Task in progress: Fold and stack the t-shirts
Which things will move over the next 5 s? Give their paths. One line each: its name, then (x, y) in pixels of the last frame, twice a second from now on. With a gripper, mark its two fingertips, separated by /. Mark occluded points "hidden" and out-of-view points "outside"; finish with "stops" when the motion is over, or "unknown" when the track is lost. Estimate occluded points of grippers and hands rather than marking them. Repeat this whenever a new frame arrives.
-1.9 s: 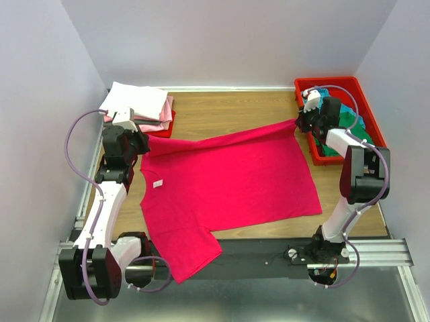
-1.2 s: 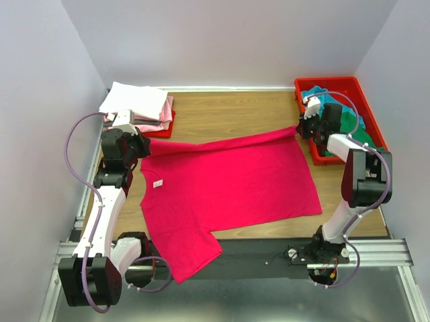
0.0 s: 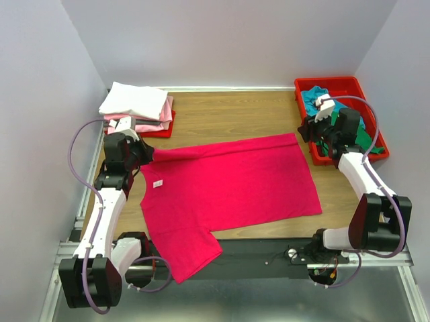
robot's left gripper: (153, 148)/(153, 148) (157, 162)/(164, 160) (158, 157)/(169, 154) (171, 154)/(181, 154) (173, 159)/(179, 159) (177, 161)/(177, 161) (185, 168)/(185, 168) (200, 187)/(204, 187) (192, 163)/(207, 165) (212, 147)/(219, 151) (227, 147)/(231, 150)
robot's right gripper: (299, 128)/(308, 124) (298, 129)/(308, 125) (298, 130)/(308, 126) (299, 132)/(309, 128) (301, 133)/(311, 129) (302, 133)/(312, 129) (303, 133)/(313, 129) (304, 132)/(314, 128) (304, 133)/(314, 129) (295, 143)/(304, 138) (294, 144)/(302, 140)

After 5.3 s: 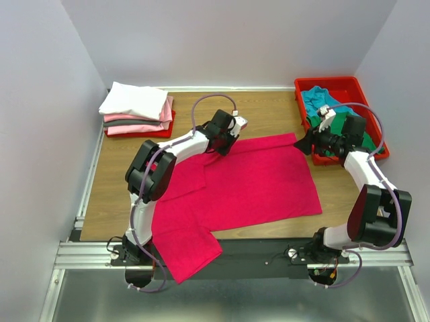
robot's left gripper: (226, 150)/(228, 152) (227, 153)/(227, 153) (220, 153)/(229, 161) (182, 135)/(199, 141) (169, 143)/(188, 149) (170, 143)/(189, 149) (170, 144)/(189, 149) (170, 143)/(189, 149) (170, 143)/(189, 149) (170, 143)/(189, 149) (158, 145)/(178, 145)
robot's right gripper: (294, 144)/(302, 139) (294, 144)/(302, 140) (294, 145)/(302, 141) (293, 132)/(298, 129) (289, 138)/(294, 136) (290, 138)/(294, 136) (292, 139)/(292, 139) (296, 143)/(296, 143) (297, 151)/(299, 150) (296, 147)/(301, 143) (288, 141)/(293, 139)

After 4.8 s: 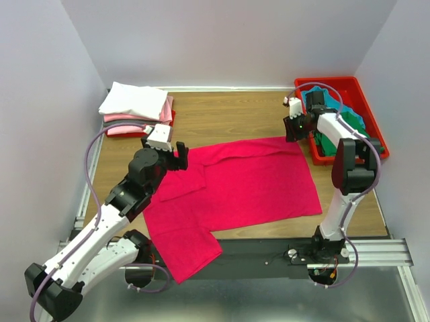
robot's left gripper: (167, 144)/(187, 148) (143, 156)/(160, 149) (139, 160)/(151, 151) (145, 161)/(154, 154) (148, 156)/(149, 156) (146, 156)/(146, 156) (144, 156)/(144, 156) (142, 153)/(142, 153) (137, 146)/(147, 137) (138, 145)/(152, 139) (134, 143)/(149, 139)
robot's right gripper: (287, 141)/(292, 138) (289, 140)/(296, 138) (289, 142)/(294, 141) (290, 142)/(293, 141) (291, 141)/(291, 141) (291, 136)/(291, 136) (294, 135)/(294, 135) (294, 133)/(296, 133) (291, 132)/(300, 127) (283, 146)/(291, 141) (283, 139)/(293, 136)

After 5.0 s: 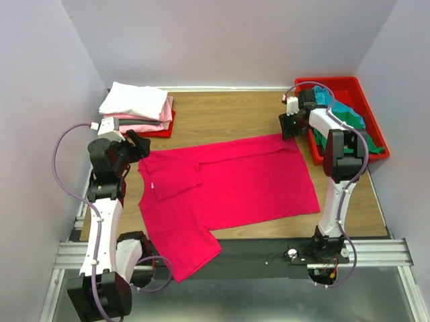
magenta t-shirt: (220, 191) (223, 187) (229, 175) (229, 174) (229, 174) (229, 174) (229, 174) (229, 174) (229, 176) stops
robot's left gripper: (134, 143)/(149, 139) (134, 144)/(149, 140) (139, 143)/(154, 141) (185, 163)/(195, 165) (212, 231)/(222, 236) (213, 258)/(220, 266) (202, 257)/(208, 263) (204, 260)/(204, 260) (205, 248)/(205, 248) (191, 253)/(191, 253) (189, 255)/(189, 255)
robot's right gripper: (283, 139)/(293, 136) (286, 133)/(286, 133) (277, 112)/(286, 108) (269, 115)/(283, 102) (267, 170)/(274, 152) (273, 174)/(282, 157) (274, 174)/(283, 157) (274, 173)/(283, 157) (280, 175)/(289, 158) (296, 184)/(299, 164) (321, 189)/(322, 173)

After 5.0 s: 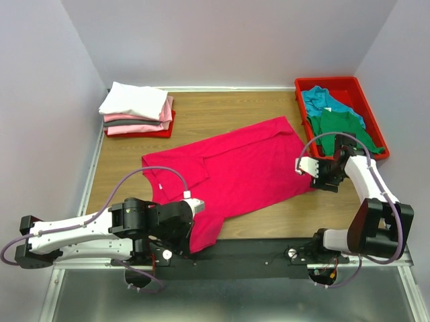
magenta t-shirt: (228, 178) (228, 178) (227, 178) (227, 178) (227, 174) (227, 171) (227, 168) (227, 165) stops
robot's left gripper: (189, 255)/(189, 255) (188, 255)/(188, 255) (189, 255)/(189, 255) (201, 243)/(201, 243) (199, 212)/(199, 212) (189, 198)/(189, 198) (181, 188)/(181, 188) (172, 163)/(172, 163) (167, 152)/(167, 152) (170, 157)/(170, 157) (171, 155)/(171, 155)
robot's right gripper: (323, 189)/(323, 174) (320, 195)/(318, 181) (317, 190)/(317, 184) (316, 179)/(316, 179) (313, 170)/(313, 170) (306, 162)/(306, 162) (303, 155)/(303, 155) (301, 148)/(301, 148) (299, 146)/(299, 146) (296, 142)/(296, 142) (294, 144)/(297, 139)

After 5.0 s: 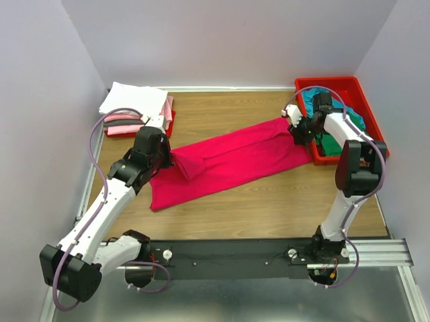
magenta t-shirt: (227, 162) (227, 162) (227, 162) (227, 162) (227, 162) (227, 162) (227, 162) (227, 162) (227, 162) (227, 166) (227, 173)
robot's left gripper: (171, 155)/(171, 155) (172, 151)/(172, 151) (171, 148)/(171, 148) (173, 147)/(173, 147) (149, 134)/(169, 131) (150, 166)/(164, 155) (148, 169)/(162, 157) (146, 159)/(162, 151) (150, 161)/(166, 153) (153, 161)/(168, 154) (157, 160)/(172, 155)
robot's right gripper: (294, 144)/(297, 139) (286, 138)/(293, 132) (278, 151)/(283, 146) (277, 153)/(282, 147) (263, 161)/(266, 153) (251, 169)/(254, 160) (255, 177)/(255, 163) (271, 187)/(270, 174) (273, 177)/(273, 167) (276, 183)/(276, 183) (262, 194)/(261, 177)

